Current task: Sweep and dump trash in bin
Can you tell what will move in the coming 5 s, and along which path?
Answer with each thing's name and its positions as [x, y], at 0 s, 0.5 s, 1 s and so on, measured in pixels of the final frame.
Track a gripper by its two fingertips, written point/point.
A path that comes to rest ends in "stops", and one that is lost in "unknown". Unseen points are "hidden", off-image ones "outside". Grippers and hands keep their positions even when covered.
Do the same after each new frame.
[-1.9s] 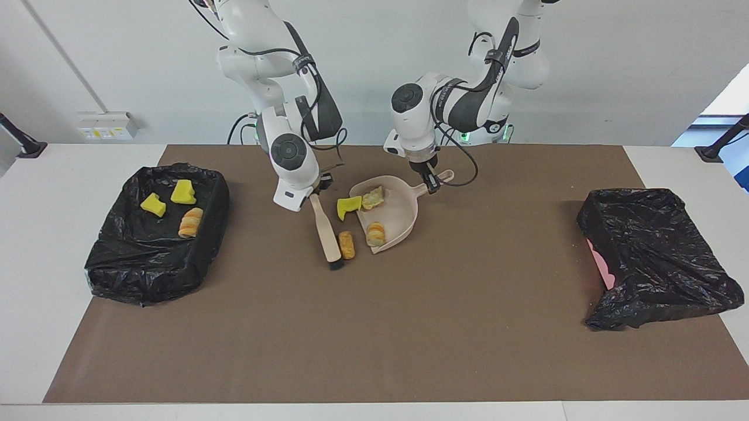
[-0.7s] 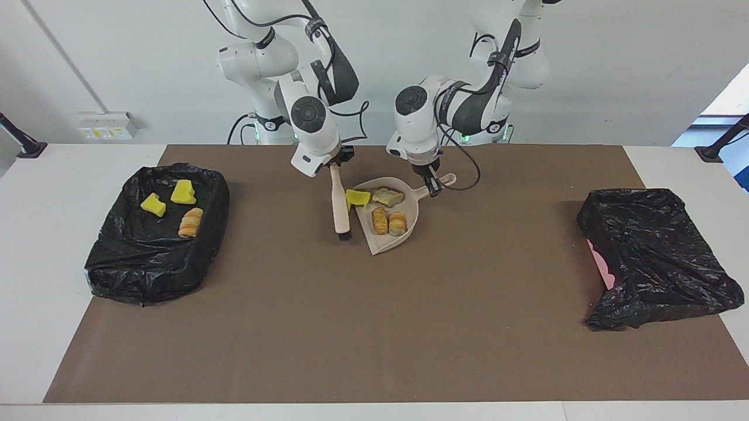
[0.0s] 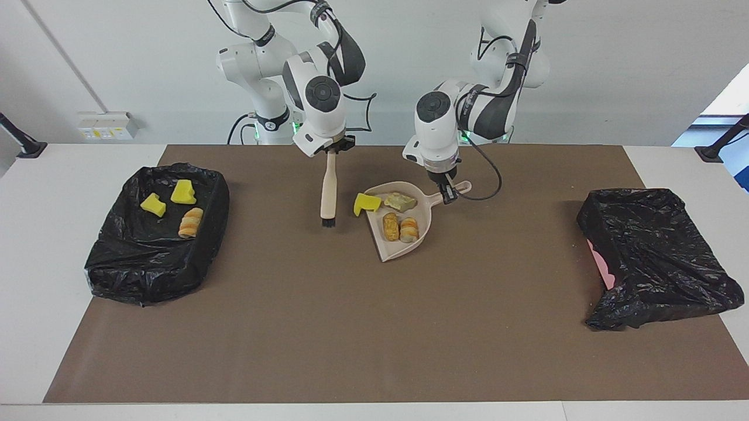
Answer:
beige hand brush: [329, 187] [338, 178] [341, 173] [356, 173] [362, 176] stops
beige dustpan: [401, 218] [415, 220] [452, 217] [507, 208] [571, 204] [635, 201] [688, 207] [712, 215] [716, 213] [698, 219] [640, 233]
yellow sponge piece: [366, 203] [378, 204] [413, 199] [470, 183] [533, 181] [595, 181] [640, 190] [650, 207] [654, 214] hidden hidden
golden brown nugget: [391, 226] [401, 228] [438, 225] [496, 215] [564, 208] [632, 203] [679, 210] [676, 227] [619, 237] stops
striped bread roll: [408, 229] [420, 233] [457, 232] [513, 226] [582, 220] [652, 214] [706, 220] [708, 233] [641, 246] [641, 247] hidden
pale pastry piece: [399, 201] [412, 202] [450, 200] [503, 192] [564, 187] [627, 183] [680, 187] [679, 201] [618, 218] [619, 220] hidden
robot's left gripper: [444, 195]/[448, 203] [458, 200]/[461, 209] [498, 202]/[502, 211] [556, 203]/[560, 213] [621, 195]/[628, 204] [692, 178]/[701, 186] outside outside outside outside [689, 184]/[702, 191]
robot's right gripper: [328, 151]/[336, 152] [339, 144]/[347, 145] [341, 141]/[349, 142] [357, 143]/[364, 144] [362, 150]/[369, 150] [361, 148]/[369, 149] [355, 151]/[375, 152] [337, 171]/[366, 173] [310, 181]/[343, 185] [271, 164]/[310, 167] [213, 142]/[256, 145]

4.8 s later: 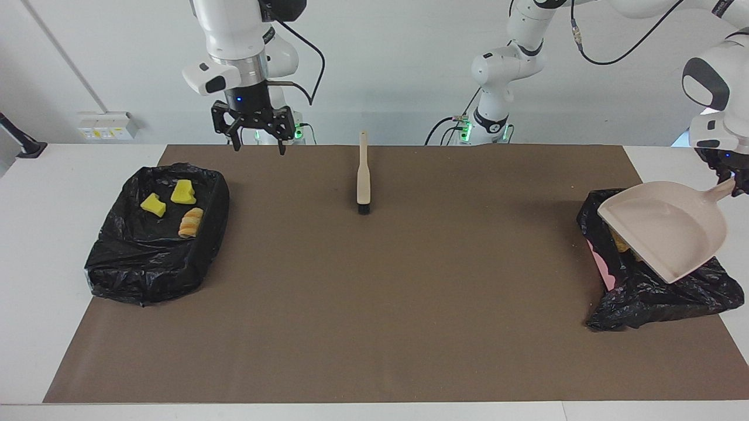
beige dustpan: [666, 228] [595, 241] [519, 262] [456, 267] [413, 276] [388, 286] [374, 285] stops
robot's left gripper: [726, 184]/[738, 193] [624, 192]/[636, 198] [533, 208]/[545, 213] [461, 214]/[473, 217] [415, 222]/[426, 224] [385, 239]/[396, 240] [368, 236]/[379, 236] [366, 237]/[377, 237] [364, 238]/[390, 238] [409, 219]/[446, 220] [489, 171]/[530, 175]
robot's right gripper: [241, 149]/[282, 153] [166, 136]/[208, 140] [147, 129]/[188, 132] [146, 127]/[190, 128] [154, 127]/[198, 129] [156, 126]/[200, 127] [154, 127]/[198, 128] [156, 126]/[199, 127] [157, 124]/[200, 126] [162, 125]/[205, 127] [163, 125]/[206, 127]

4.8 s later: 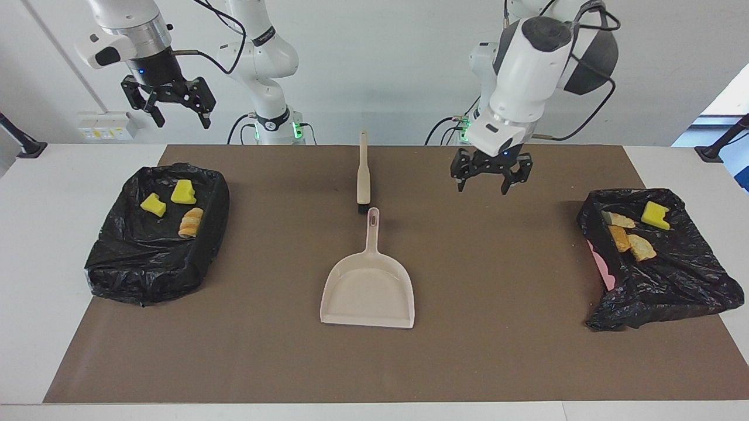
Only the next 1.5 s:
robot's left gripper: [462, 189]/[502, 192] [536, 148]/[579, 154] [566, 124]/[609, 129] [569, 120]/[612, 125]
robot's right gripper: [163, 125]/[206, 127] [164, 125]/[206, 127] [165, 126]/[207, 128] [156, 149]/[197, 149]

